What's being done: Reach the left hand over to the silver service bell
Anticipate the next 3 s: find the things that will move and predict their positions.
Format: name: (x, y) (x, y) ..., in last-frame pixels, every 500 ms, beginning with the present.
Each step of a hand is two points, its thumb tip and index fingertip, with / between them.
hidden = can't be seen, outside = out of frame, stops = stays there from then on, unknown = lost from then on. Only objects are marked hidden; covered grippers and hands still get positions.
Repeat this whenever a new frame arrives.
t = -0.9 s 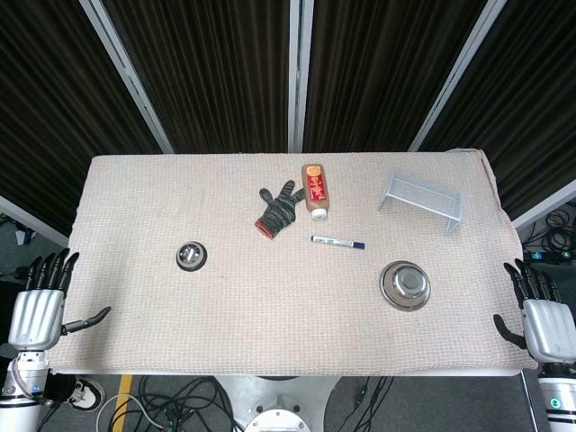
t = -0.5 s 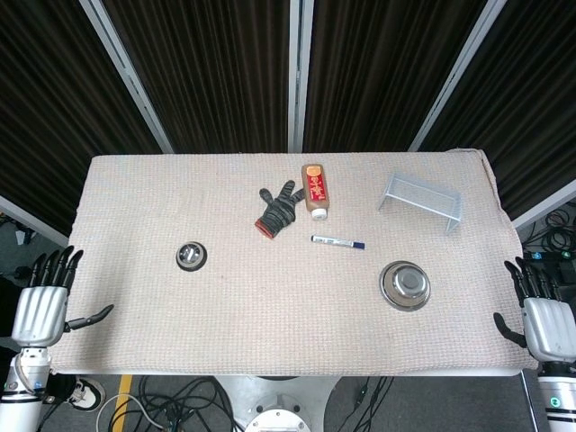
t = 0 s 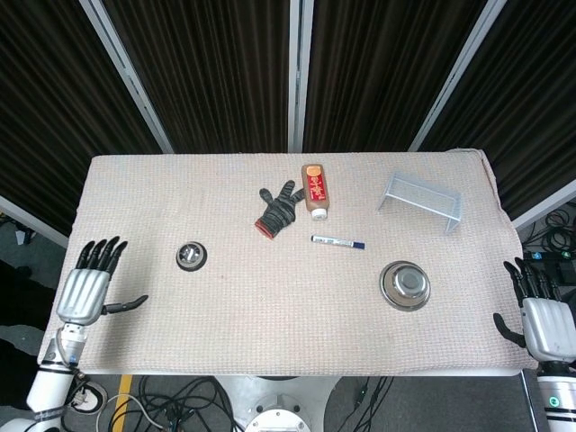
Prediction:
left robot hand: (147, 296)/(126, 242) (195, 283)/(181, 232) (210, 283)/(198, 236) (212, 285)/(200, 242) (215, 290)/(204, 246) (216, 284)/(204, 238) (216, 281)/(203, 233)

